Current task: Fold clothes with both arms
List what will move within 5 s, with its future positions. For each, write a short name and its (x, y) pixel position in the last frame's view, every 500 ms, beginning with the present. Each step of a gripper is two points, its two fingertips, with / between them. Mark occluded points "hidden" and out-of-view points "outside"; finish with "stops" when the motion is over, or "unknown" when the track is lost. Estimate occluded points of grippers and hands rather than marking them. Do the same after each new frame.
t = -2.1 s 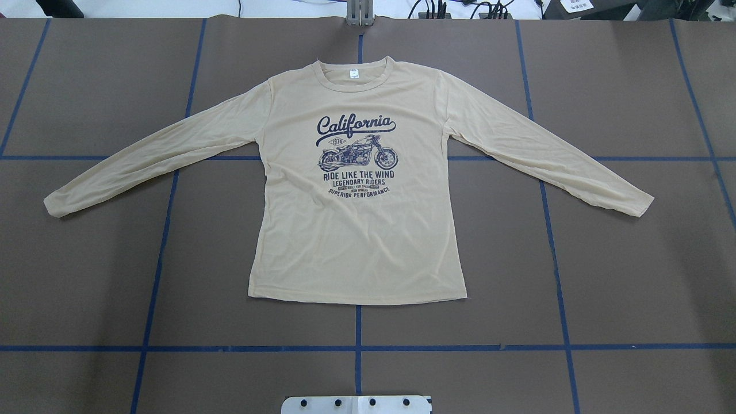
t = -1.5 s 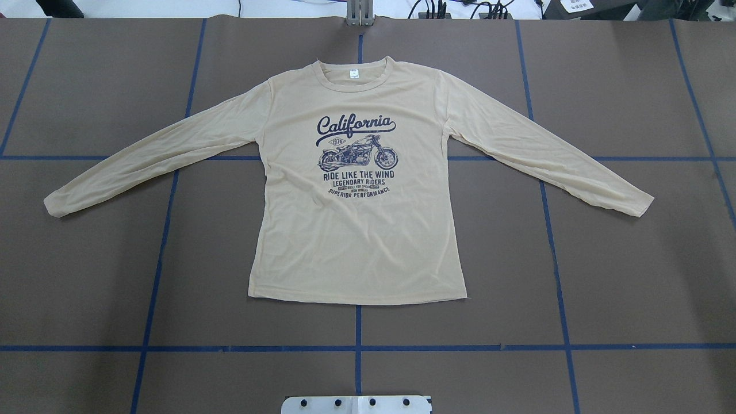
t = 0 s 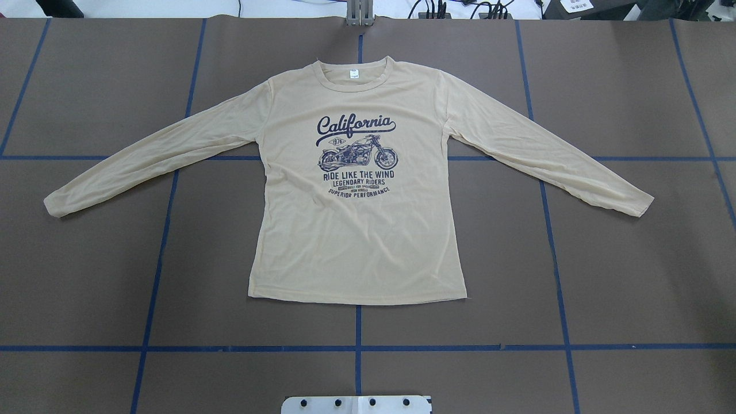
cream long-sleeve shirt: (353, 179) (353, 179) (353, 179) (353, 179) (353, 179) (353, 179) (353, 179) (351, 179) (345, 179) (339, 178) (331, 180)
robot's right gripper: outside (655, 181)/(689, 179) (642, 193)/(670, 192) (636, 196)/(656, 195) (636, 195)/(654, 194) (644, 199)/(652, 199) (646, 199)/(647, 199) (638, 193)/(639, 193) (607, 147)/(607, 147) (502, 80)/(503, 81) (360, 47)/(360, 47)

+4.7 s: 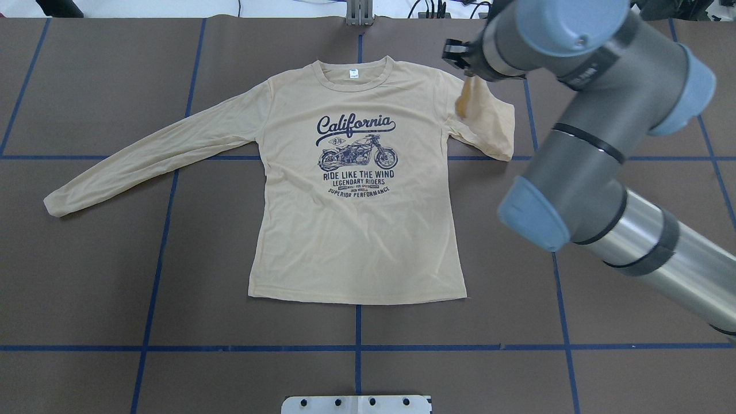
robot's left gripper: outside outside outside outside outside outside outside/(12, 186) (11, 178)/(46, 197) (35, 200)/(61, 211) (36, 205)/(59, 215) (40, 206)/(60, 214)
robot's right gripper: (451, 66)/(452, 66) (297, 39)/(297, 40) (211, 34)/(232, 47) (192, 17)/(241, 45) (282, 37)/(333, 55) (448, 70)/(501, 74) (590, 100)/(641, 94) (668, 125)/(716, 119) (674, 128)/(722, 122) stops

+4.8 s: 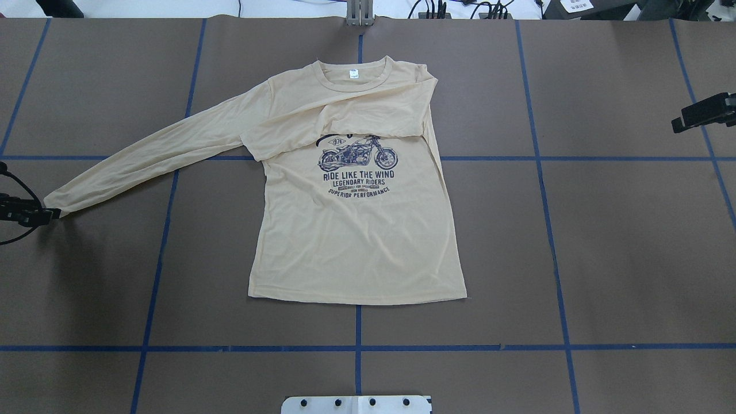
cream long-sleeve shirt: (324, 182) (324, 182) (324, 182) (325, 182) (329, 181) (335, 181) (343, 182) (350, 184) stops
robot's left gripper: (39, 206)/(59, 214) (43, 206)/(61, 213) (50, 207)/(63, 212) (61, 209)/(62, 209) (77, 205)/(77, 205) (140, 148)/(140, 148) (243, 86)/(244, 86) (380, 103)/(381, 103) (423, 136)/(447, 134) (393, 149)/(439, 144) (304, 195)/(350, 195)
robot's right gripper: (675, 127)/(723, 121) (675, 128)/(723, 122) (675, 128)/(723, 122) (674, 128)/(722, 122) (673, 127)/(721, 121) (674, 127)/(722, 122) (674, 128)/(722, 122) (674, 128)/(722, 123) (673, 127)/(721, 123) (623, 124)/(670, 127) (535, 174)/(583, 182)

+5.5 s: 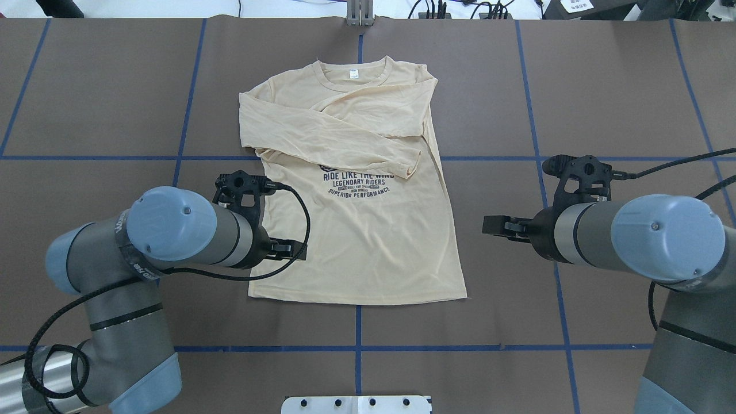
robot's left gripper: (255, 248)/(299, 252) (249, 273)/(284, 275) (241, 279)/(269, 281) (243, 284)/(264, 286) (247, 289)/(263, 290) (259, 297)/(260, 297) (262, 298)/(263, 298) stops
robot's right gripper: (490, 226)/(538, 235) (486, 233)/(534, 241) (486, 233)/(534, 242) (487, 233)/(534, 242) (488, 234)/(535, 242) (483, 247)/(530, 255) (466, 274)/(505, 280) (451, 288)/(471, 291) (452, 287)/(470, 289) (456, 286)/(473, 289) (459, 285)/(466, 286)

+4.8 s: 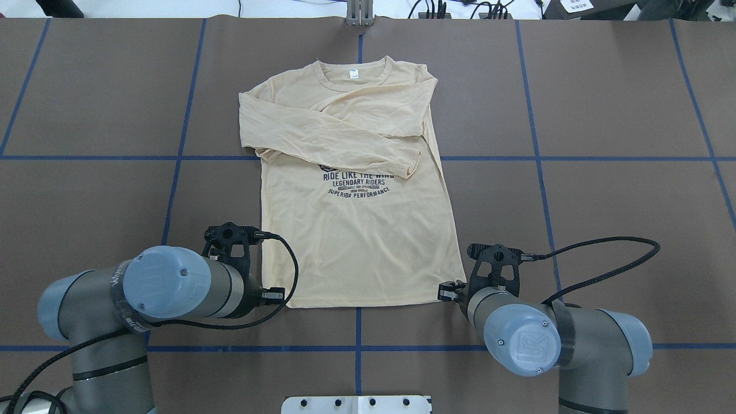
cream long-sleeve shirt: (353, 185) (355, 204) (358, 223) (357, 233) (354, 235) (350, 234) (347, 231) stops
robot's left gripper: (266, 298)/(267, 298) (266, 298)/(267, 298) (263, 310)/(264, 310) (224, 373)/(225, 373) (243, 314)/(244, 314) (223, 224)/(224, 224) (244, 195)/(245, 195) (244, 195)/(246, 195) (221, 201)/(261, 204) (237, 269)/(282, 269) (247, 285)/(280, 285)
robot's right gripper: (457, 285)/(471, 287) (460, 284)/(461, 284) (480, 286)/(481, 286) (537, 335)/(538, 335) (469, 273)/(469, 273) (455, 170)/(455, 171) (436, 150)/(436, 150) (432, 150)/(433, 150) (429, 136)/(460, 144) (438, 135)/(481, 144) (439, 135)/(482, 144)

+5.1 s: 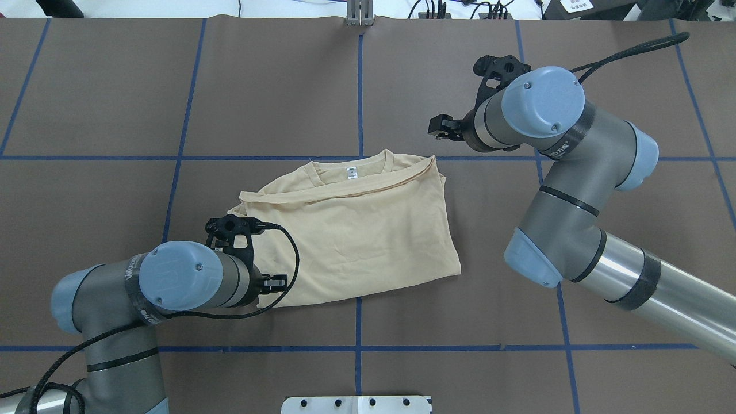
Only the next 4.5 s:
cream long-sleeve shirt: (345, 231) (345, 231) (345, 231) (328, 213) (295, 181) (271, 159) stops
robot's left gripper: (250, 286)/(279, 286) (259, 294)/(280, 294) (267, 291)/(268, 291) (223, 219)/(223, 219) (218, 99)/(219, 99) (221, 59)/(239, 66) (200, 71)/(237, 85) stops
robot's right gripper: (439, 135)/(482, 144) (439, 135)/(482, 144) (439, 135)/(481, 144) (438, 136)/(481, 145) (436, 136)/(479, 145) (430, 135)/(473, 144) (367, 131)/(408, 146) (318, 162)/(353, 176) (325, 184)/(343, 190) (328, 192)/(346, 198)

